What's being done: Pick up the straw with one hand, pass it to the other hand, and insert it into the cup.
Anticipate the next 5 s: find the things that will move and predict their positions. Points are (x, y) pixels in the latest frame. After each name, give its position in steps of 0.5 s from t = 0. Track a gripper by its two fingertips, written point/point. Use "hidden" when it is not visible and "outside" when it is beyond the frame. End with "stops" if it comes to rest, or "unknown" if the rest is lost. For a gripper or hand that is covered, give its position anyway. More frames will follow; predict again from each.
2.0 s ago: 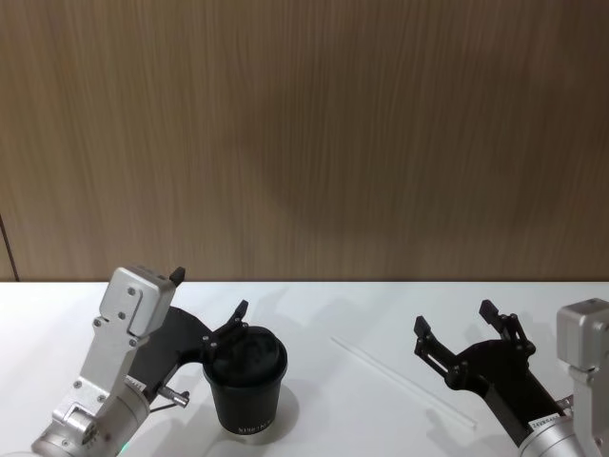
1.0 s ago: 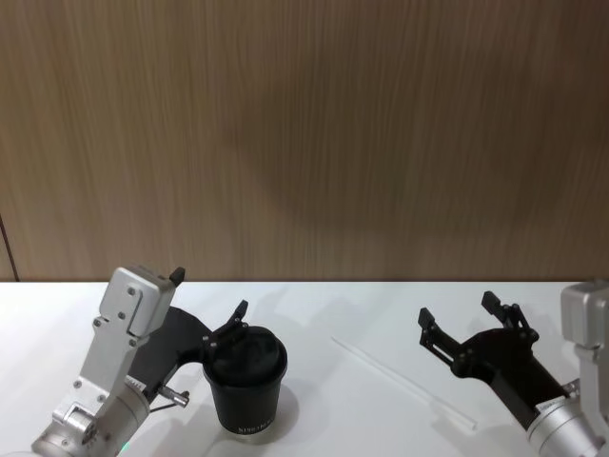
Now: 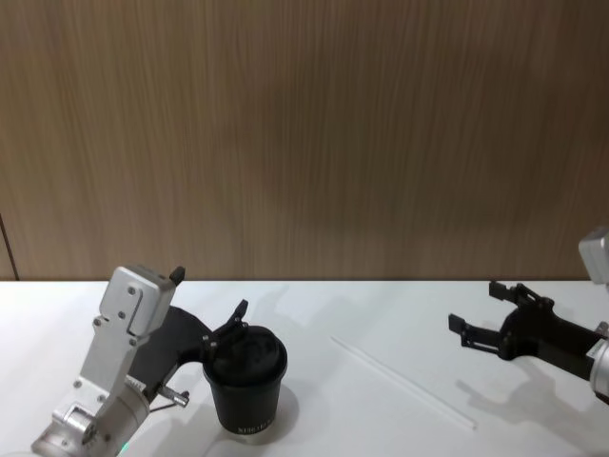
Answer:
white straw: (403, 382) (403, 382) (403, 382) (403, 382) (403, 382) (403, 382) (403, 382) (403, 382) (403, 382) (398, 384) (400, 357)
robot's right gripper: (452, 318)/(492, 286) (465, 349)/(499, 315) (461, 383)/(493, 348) (454, 400)/(485, 363) (446, 413)/(476, 373) (438, 418)/(468, 378) (433, 423)/(462, 382) (431, 422)/(454, 389) (438, 414)/(447, 400) (445, 413)/(447, 410) (445, 383)/(446, 381)

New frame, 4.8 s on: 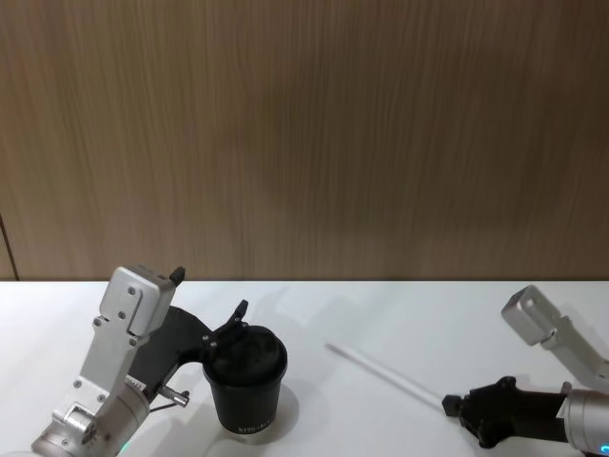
white straw: (401, 382) (399, 319) (397, 256) (380, 207) (342, 179) (296, 169) (278, 167) stops
robot's left gripper: (182, 270)/(243, 303) (182, 270)/(243, 303) (182, 270)/(243, 303) (182, 270)/(243, 303) (182, 270)/(243, 303) (182, 270)/(243, 303) (182, 270)/(243, 303) (180, 261)/(241, 294) (192, 214)/(254, 249) (214, 187)/(273, 219) (222, 180)/(274, 200)
robot's right gripper: (446, 403)/(447, 401) (445, 346)/(446, 345) (443, 286)/(444, 285) (423, 255)/(424, 255) (378, 241)/(378, 240) (337, 236)/(337, 235) (327, 233)/(327, 232) stops

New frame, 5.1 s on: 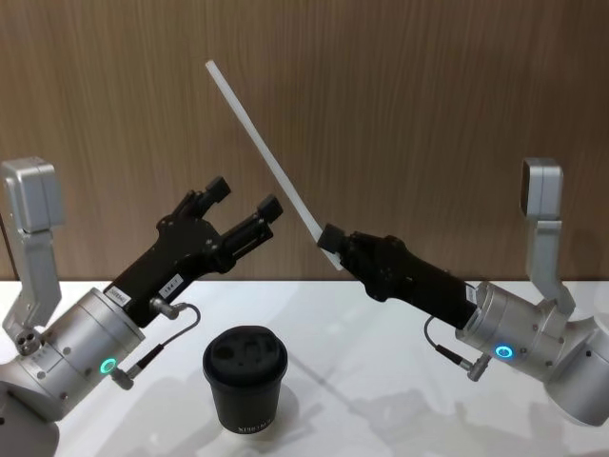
white straw: (275, 166) (275, 166) (275, 166) (275, 166) (275, 166) (273, 166) (270, 167) (268, 168) (263, 170) (258, 172) (262, 179)
robot's left gripper: (224, 179)/(275, 198) (245, 179)/(288, 192) (261, 179)/(298, 191) (267, 171)/(300, 183) (274, 158)/(306, 171) (275, 149)/(306, 161) (285, 145)/(304, 153) (284, 150)/(288, 152) (277, 154)/(278, 154) (272, 155)/(273, 155) (280, 167)/(282, 168)
robot's right gripper: (324, 231)/(324, 230) (324, 231)/(324, 230) (324, 231)/(324, 230) (324, 231)/(324, 230) (324, 231)/(324, 230) (324, 231)/(324, 230) (324, 231)/(324, 230) (324, 231)/(324, 230) (324, 231)/(324, 230) (316, 234)/(323, 223) (311, 241)/(326, 217)

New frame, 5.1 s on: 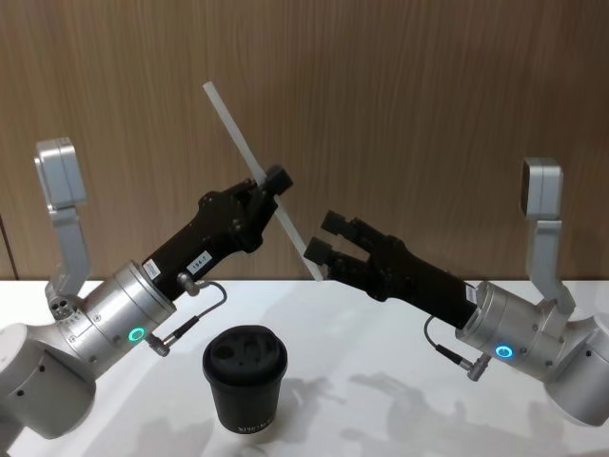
white straw: (264, 182) (265, 199) (228, 224) (196, 236) (190, 244) (195, 249) (204, 253) (210, 259) (211, 265) (214, 277) (220, 312)
robot's left gripper: (282, 171)/(284, 172) (284, 192)/(286, 193) (246, 217)/(248, 219) (211, 230)/(213, 232) (206, 236)/(208, 238) (211, 242)/(213, 244) (222, 244)/(224, 245) (227, 249)/(228, 250) (227, 254)/(229, 255) (228, 263)/(229, 264) (232, 278)/(235, 281)

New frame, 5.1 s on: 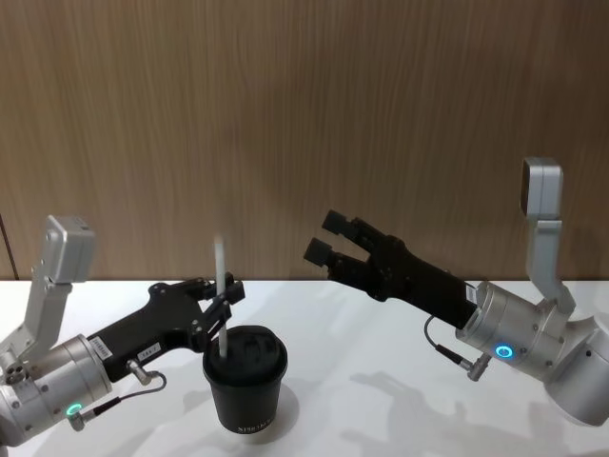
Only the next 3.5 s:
white straw: (222, 319) (214, 338) (216, 344) stops
robot's left gripper: (233, 278)/(239, 284) (231, 268)/(256, 290) (214, 239)/(258, 281) (202, 215)/(252, 263) (213, 214)/(266, 266) (223, 218)/(275, 270) (236, 222)/(284, 275) (243, 227)/(287, 281)
robot's right gripper: (311, 244)/(329, 215) (310, 244)/(329, 215) (310, 244)/(329, 215) (311, 244)/(329, 215) (317, 240)/(344, 209) (361, 245)/(398, 211) (385, 263)/(426, 226) (377, 269)/(420, 230)

